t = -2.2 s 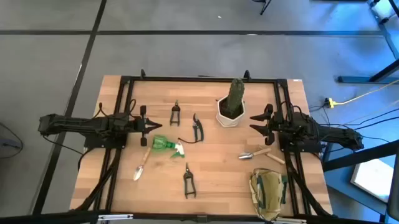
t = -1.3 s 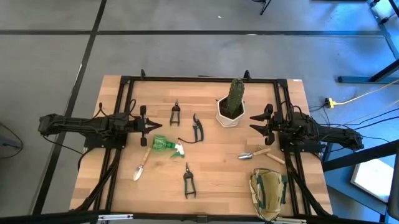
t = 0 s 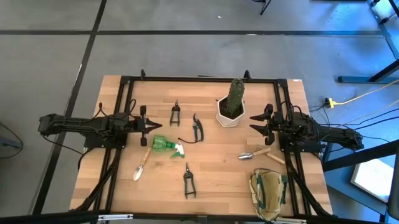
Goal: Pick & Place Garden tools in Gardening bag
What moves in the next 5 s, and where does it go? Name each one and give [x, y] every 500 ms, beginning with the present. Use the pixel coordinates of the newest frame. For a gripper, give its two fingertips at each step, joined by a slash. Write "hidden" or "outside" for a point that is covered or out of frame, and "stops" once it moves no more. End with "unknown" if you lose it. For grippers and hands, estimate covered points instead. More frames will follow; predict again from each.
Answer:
robot's left gripper: [163, 126]/[163, 126] [163, 126]/[163, 126] [163, 126]/[163, 126] [163, 126]/[163, 126] [155, 112]/[155, 112] [129, 95]/[129, 95] [135, 106]/[135, 106] [159, 96]/[159, 96] [156, 98]/[156, 98] [158, 99]/[158, 99] [164, 90]/[165, 90]
robot's right gripper: [250, 125]/[250, 118] [250, 125]/[250, 118] [250, 125]/[250, 118] [250, 125]/[250, 118] [250, 125]/[250, 118] [250, 125]/[250, 118] [250, 125]/[250, 118] [250, 125]/[250, 118] [250, 125]/[250, 117] [254, 121]/[254, 113] [256, 121]/[255, 113]

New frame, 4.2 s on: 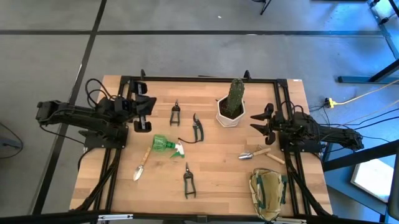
robot's left gripper: [157, 99]/[157, 99] [160, 99]/[160, 100] [171, 84]/[171, 84] [181, 88]/[181, 88] [174, 95]/[174, 95] [175, 94]/[175, 94] [188, 95]/[188, 95] [190, 109]/[190, 110] [189, 114]/[188, 114] stops
robot's right gripper: [250, 124]/[250, 117] [256, 121]/[255, 113] [255, 121]/[254, 114] [256, 122]/[254, 115] [270, 103]/[270, 96] [261, 96]/[266, 92] [262, 99]/[268, 95] [252, 109]/[257, 105] [255, 97]/[260, 97] [245, 95]/[250, 95] [240, 97]/[245, 95]

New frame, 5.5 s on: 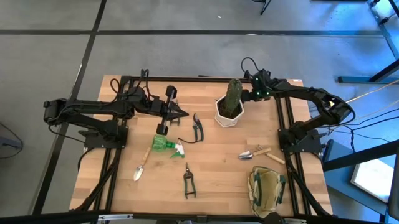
robot's left gripper: [189, 115]/[189, 115] [189, 115]/[189, 115] [189, 115]/[189, 115] [189, 115]/[189, 115] [190, 114]/[190, 114] [190, 115]/[190, 115] [193, 116]/[193, 116] [194, 117]/[194, 118] [196, 115]/[195, 120] [196, 105]/[197, 113] [197, 105]/[197, 113]
robot's right gripper: [242, 98]/[247, 98] [240, 99]/[246, 100] [239, 99]/[244, 99] [246, 99]/[251, 98] [252, 106]/[256, 102] [251, 112]/[253, 106] [245, 119]/[246, 113] [247, 140]/[247, 134] [246, 138]/[246, 130] [241, 125]/[247, 117] [241, 119]/[247, 112]

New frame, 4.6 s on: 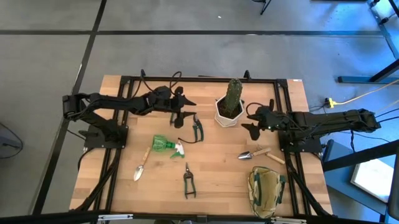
robot's left gripper: [197, 105]/[197, 113] [197, 105]/[197, 113] [198, 109]/[198, 116] [204, 110]/[203, 117] [204, 105]/[202, 112] [205, 92]/[205, 101] [206, 95]/[205, 105] [206, 100]/[204, 111] [206, 97]/[206, 107] stops

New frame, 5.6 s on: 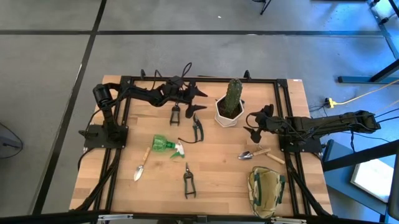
cactus in white pot: [230, 105] [230, 105] [230, 105] [230, 105] [230, 105] [232, 105] [234, 107] [235, 108] [236, 108] [237, 109] [239, 111]
robot's left gripper: [208, 96]/[207, 107] [208, 97]/[208, 109] [208, 99]/[206, 111] [212, 95]/[209, 110] [221, 99]/[217, 111] [222, 100]/[219, 113] [225, 102]/[221, 115] [228, 103]/[224, 116] [229, 104]/[225, 117] [228, 105]/[225, 118] [229, 108]/[226, 121]

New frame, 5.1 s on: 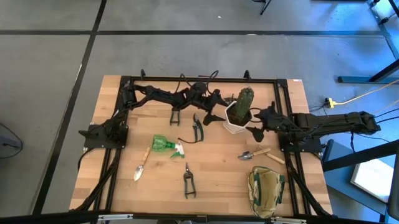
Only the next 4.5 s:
cactus in white pot: [239, 112] [244, 113] [248, 114] [251, 113] stops
robot's left gripper: [230, 108]/[226, 121] [232, 110]/[229, 123] [238, 111]/[235, 124] [241, 108]/[239, 122] [242, 108]/[239, 121] [242, 107]/[240, 121] [239, 111]/[237, 124] [235, 107]/[232, 121] [226, 130]/[214, 138] [215, 153]/[198, 155]
robot's right gripper: [246, 128]/[253, 116] [250, 130]/[258, 119] [253, 132]/[262, 121] [255, 131]/[264, 121] [254, 131]/[264, 122] [255, 131]/[265, 122] [255, 133]/[264, 124] [255, 140]/[262, 130] [260, 164]/[251, 150] [267, 172]/[252, 157]

